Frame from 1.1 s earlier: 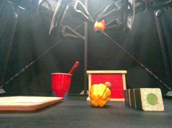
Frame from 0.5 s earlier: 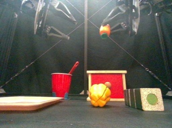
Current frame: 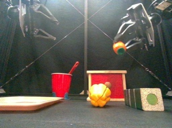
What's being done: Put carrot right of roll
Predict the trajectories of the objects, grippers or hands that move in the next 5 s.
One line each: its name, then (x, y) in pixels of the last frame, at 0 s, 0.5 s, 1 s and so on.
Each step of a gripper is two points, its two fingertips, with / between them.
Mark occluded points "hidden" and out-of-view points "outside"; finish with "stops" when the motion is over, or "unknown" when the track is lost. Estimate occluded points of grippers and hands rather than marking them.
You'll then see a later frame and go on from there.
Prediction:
orange toy carrot: (119, 48) (151, 75) (169, 92) (170, 97) (169, 98) (169, 99) (167, 99) (166, 99) (166, 99) (168, 99) (171, 98)
left gripper: (58, 23)/(55, 39) (56, 26)/(54, 41) (56, 27)/(53, 42) (56, 27)/(53, 43) stops
right gripper: (115, 42)/(124, 48) (144, 70)/(154, 73) (163, 88)/(170, 89) (165, 93)/(171, 93) (162, 92)/(171, 93) (162, 92)/(171, 94) (157, 85)/(170, 91) (155, 88)/(169, 92) (156, 91)/(170, 94) (158, 93)/(171, 96) (164, 95)/(171, 97)

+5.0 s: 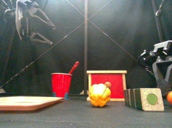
left gripper: (55, 28)/(52, 44) (55, 29)/(52, 44) (55, 29)/(52, 44) (55, 29)/(52, 44) (55, 29)/(52, 44) (55, 29)/(52, 44) (55, 29)/(52, 44) (55, 29)/(52, 44) (55, 29)/(52, 44) (54, 32)/(50, 47) (53, 37)/(48, 51)
right gripper: (164, 95)/(171, 97) (160, 92)/(171, 95) (155, 90)/(169, 94) (155, 83)/(169, 93) (156, 77)/(168, 93) (155, 70)/(167, 90) (153, 63)/(164, 85) (147, 62)/(157, 81) (141, 62)/(149, 77) (134, 62)/(142, 75) (123, 55)/(130, 67)

